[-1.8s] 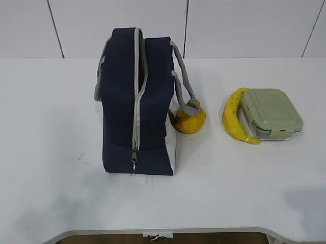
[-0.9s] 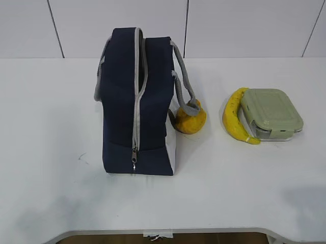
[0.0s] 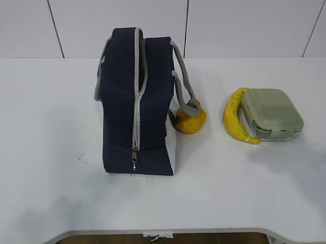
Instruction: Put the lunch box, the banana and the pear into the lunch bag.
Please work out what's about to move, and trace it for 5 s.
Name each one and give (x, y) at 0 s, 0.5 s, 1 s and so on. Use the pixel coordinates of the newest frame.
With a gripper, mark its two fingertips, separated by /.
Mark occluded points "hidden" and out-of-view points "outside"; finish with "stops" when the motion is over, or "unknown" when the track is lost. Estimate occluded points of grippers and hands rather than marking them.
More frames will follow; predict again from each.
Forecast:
green-lidded lunch box: (271, 114) (271, 114) (271, 114) (271, 114) (271, 114) (271, 114) (270, 114) (265, 114) (264, 114) (264, 107) (272, 113)
yellow banana: (235, 118) (235, 118) (235, 118) (235, 118) (235, 118) (235, 118) (234, 118) (229, 117) stops
robot's right gripper: outside outside outside (321, 103)/outside (307, 96)/(319, 110) (285, 100)/(295, 113) (273, 105)/(283, 119) (274, 105)/(281, 115) (275, 107)/(282, 117) (275, 98)/(281, 108) (281, 105)/(288, 115)

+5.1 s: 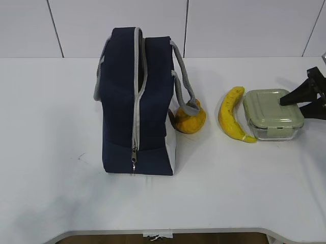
green-lidded lunch box: (274, 114) (285, 83) (251, 42) (210, 32) (180, 33) (164, 33) (171, 49) (166, 55) (148, 56) (146, 69) (144, 79)
robot's left gripper: outside outside outside (14, 97)/(27, 87) (81, 71)/(95, 63) (109, 80)/(118, 77) (111, 79)/(111, 79) (113, 78)/(113, 78) (115, 76)/(115, 76) (117, 80)/(117, 80) (118, 79)/(118, 79)
robot's right gripper: (283, 103)/(292, 114) (295, 75)/(305, 86) (262, 30)/(269, 45) (220, 20)/(226, 37) (191, 19)/(197, 37) (178, 19)/(185, 37) (175, 32)/(185, 47) (181, 46)/(192, 58) (161, 41)/(171, 55) (175, 63)/(186, 73) (139, 70)/(152, 78)

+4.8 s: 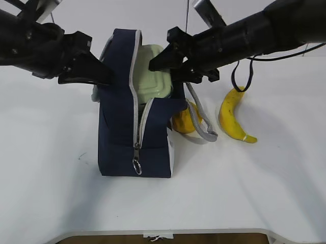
green-lidded lunch box: (145, 75) (141, 84) (137, 91) (132, 94) (129, 97) (129, 99) (129, 101) stops
robot's left gripper: (117, 80)/(117, 80) (118, 81)/(118, 81) (116, 97)/(116, 97) (116, 97)/(116, 97) (114, 100)/(114, 100) (113, 100)/(113, 100) (113, 101)/(113, 101) (112, 102)/(112, 102) stops
robot's right gripper: (154, 67)/(166, 76) (138, 78)/(150, 84) (140, 81)/(153, 86) (138, 82)/(150, 88) (138, 88)/(151, 93) (138, 81)/(156, 89) (174, 58)/(193, 66) (212, 83)/(234, 88) (217, 90)/(238, 95) (219, 105)/(240, 109) (223, 110)/(236, 112)

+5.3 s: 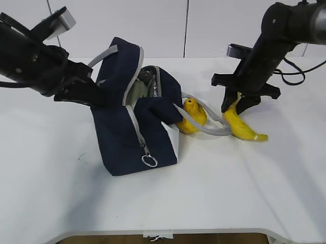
yellow banana: (238, 120) (209, 98) (181, 75) (156, 77) (139, 88) (130, 89) (129, 93) (129, 96) stops
robot's left gripper: (111, 104)/(112, 104) (111, 104)/(111, 104) (116, 99)/(116, 99) (118, 97)/(118, 97) (120, 100)/(121, 100) (121, 105)/(122, 105) (120, 107)/(121, 107) (118, 109)/(119, 109) stops
robot's right gripper: (224, 110)/(235, 112) (213, 67)/(222, 70) (179, 45)/(188, 51) (144, 50)/(153, 57) (131, 69)/(140, 76) (127, 66)/(145, 81) (146, 59)/(168, 69) (169, 67)/(193, 72) (176, 89)/(199, 93) (179, 107)/(202, 109) (180, 107)/(199, 108)

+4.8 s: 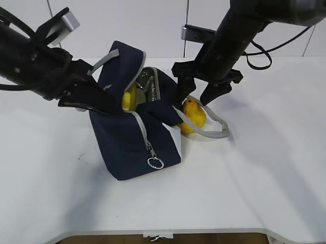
yellow pear: (191, 117) (191, 118) (192, 118) (192, 119) (192, 119) (192, 119) (192, 120) (190, 102) (184, 86) (180, 86) (181, 87)
robot's right gripper: (178, 101)/(200, 102) (181, 107)/(199, 108) (188, 106)/(198, 106) (189, 106)/(199, 106) (187, 106)/(201, 106) (184, 108)/(198, 108) (186, 109)/(198, 109) (187, 97)/(198, 97) (184, 69)/(194, 69) (180, 74)/(191, 75) (190, 64)/(201, 65)

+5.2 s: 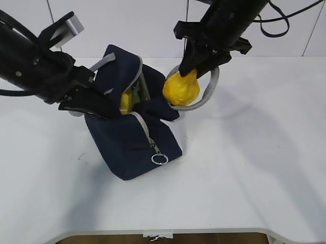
navy lunch bag: (135, 113) (137, 114) (138, 114) (139, 115) (139, 115) (139, 115) (139, 115) (138, 115) (137, 116) (141, 114) (168, 102)
yellow banana: (126, 102) (129, 101) (131, 100) (133, 101) (134, 104) (134, 104) (134, 104) (135, 104) (135, 105) hidden hidden
yellow pear: (181, 88) (161, 83) (140, 78) (143, 86) (152, 98) (152, 98) (152, 98) (152, 98) (151, 98) (150, 95) (162, 79)
robot's left gripper: (115, 113)/(115, 113) (115, 113)/(116, 113) (125, 102)/(126, 102) (126, 102)/(127, 102) (126, 102)/(127, 102) (126, 103)/(127, 103) (126, 103)/(127, 103) (126, 103)/(127, 103) (126, 104)/(126, 103) (127, 105)/(128, 104) (136, 82)/(136, 81)
robot's right gripper: (182, 73)/(193, 74) (163, 65)/(174, 69) (139, 62)/(147, 67) (130, 69)/(147, 80) (151, 62)/(167, 71) (180, 69)/(196, 75) (174, 83)/(188, 90) (166, 87)/(179, 94) (165, 91)/(175, 95) (171, 87)/(172, 88) (192, 42)/(193, 42)

